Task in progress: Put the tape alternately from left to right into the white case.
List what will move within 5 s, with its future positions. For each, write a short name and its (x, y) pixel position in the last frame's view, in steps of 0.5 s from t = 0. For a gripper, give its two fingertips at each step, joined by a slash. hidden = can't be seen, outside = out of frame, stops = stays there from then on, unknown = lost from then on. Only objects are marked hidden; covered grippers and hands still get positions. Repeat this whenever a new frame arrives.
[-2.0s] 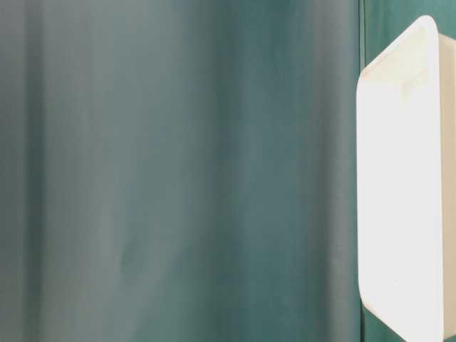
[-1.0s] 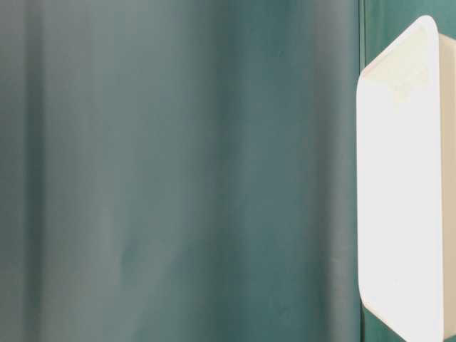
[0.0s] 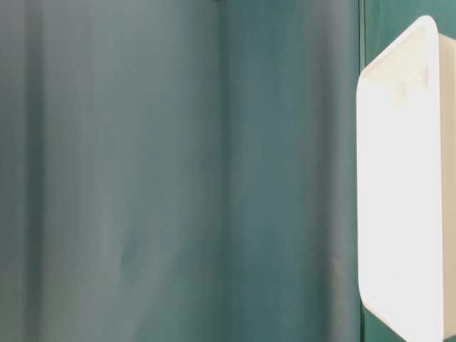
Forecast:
left gripper: outside (265, 44)/(289, 18) (320, 84)/(352, 59) (373, 94)/(415, 69) (374, 94)/(415, 70) (373, 99)/(410, 76) (417, 136)/(455, 115) (446, 171)/(455, 154) (455, 189)/(455, 175) (455, 199)/(455, 185) (455, 202)/(455, 190)
right gripper: outside outside (344, 325)/(376, 341) (383, 331)/(420, 341) (385, 328)/(422, 341) stops

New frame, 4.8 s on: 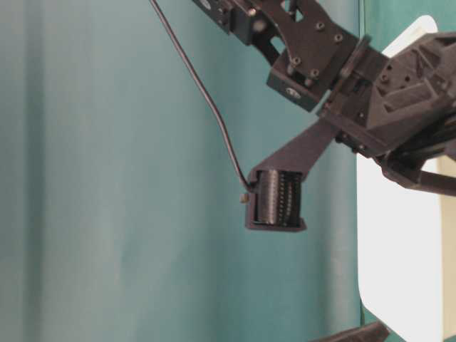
red tape roll: hidden hidden hidden hidden hidden hidden (362, 135) (361, 126) (370, 121) (386, 122) (399, 123)
left gripper: (455, 203)/(455, 189) (455, 201)/(455, 192) (455, 199)/(455, 194) (455, 203)/(455, 199) (441, 197)/(442, 195) (405, 170)/(406, 171) (368, 143)/(370, 147) (354, 123)/(356, 128) (354, 118)/(358, 122) (355, 120)/(361, 123) (353, 121)/(364, 122)

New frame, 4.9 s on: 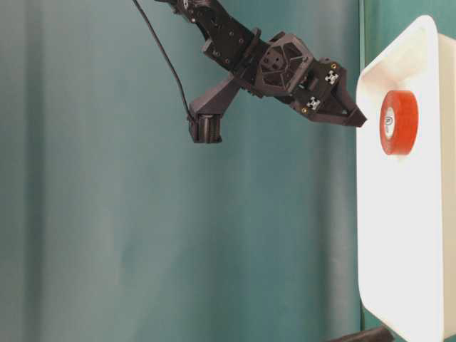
left gripper: (355, 121)/(363, 123) (348, 121)/(367, 119) (342, 121)/(370, 115) (341, 118)/(374, 109) (345, 113)/(380, 102) stops
right gripper: (390, 332)/(427, 341) (391, 333)/(428, 341) (391, 333)/(428, 341) (394, 336)/(431, 341) (398, 341)/(435, 341) outside outside outside outside outside outside

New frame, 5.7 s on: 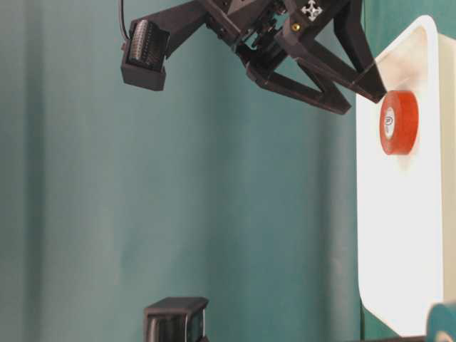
teal tape roll: (452, 338) (383, 293) (393, 279) (392, 276) (412, 274) (426, 273) stops
left gripper: (347, 111)/(382, 99) (346, 111)/(382, 99) (351, 110)/(387, 98) (351, 110)/(387, 98) (351, 110)/(387, 98) (351, 110)/(387, 98) (351, 110)/(387, 98) (353, 110)/(388, 97) (356, 107)/(393, 93) (369, 100)/(401, 89) (387, 90)/(411, 85)
right gripper: (436, 339)/(446, 341) (370, 285)/(375, 289) (383, 272)/(387, 274) (381, 270)/(385, 271) (380, 271)/(390, 271) (377, 270)/(396, 270) (370, 280)/(395, 281) (369, 304)/(400, 317) (365, 328)/(398, 331) (363, 337)/(397, 336) (363, 337)/(397, 335)

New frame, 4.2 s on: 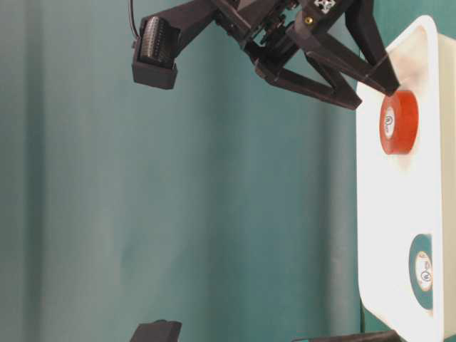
left gripper: (358, 106)/(395, 92) (376, 96)/(405, 88) (394, 86)/(415, 83) (415, 73)/(429, 74) (442, 63)/(451, 59) (455, 69)/(455, 62) (455, 74)/(455, 66) (455, 76)/(455, 69) (455, 78)/(455, 73) (455, 74)/(455, 69) (455, 72)/(455, 68)

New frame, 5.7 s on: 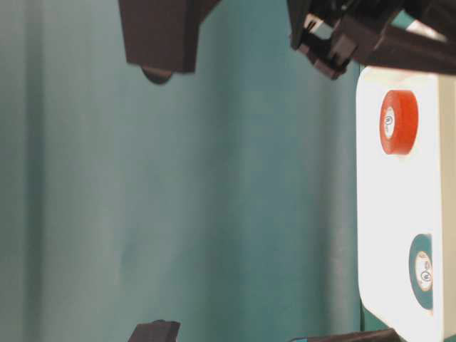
black tape roll: hidden (432, 122) (390, 157) (369, 178) (359, 181) (356, 181) (358, 182) (389, 193) (398, 199) stops
left gripper: (455, 76)/(455, 71) (423, 130)/(427, 124) (368, 165)/(377, 161) (352, 181)/(359, 180) (344, 182)/(349, 182) (343, 180)/(348, 181) (344, 181)/(349, 182) (341, 176)/(359, 182) (340, 175)/(361, 182) (347, 151)/(378, 146) (356, 122)/(397, 104)

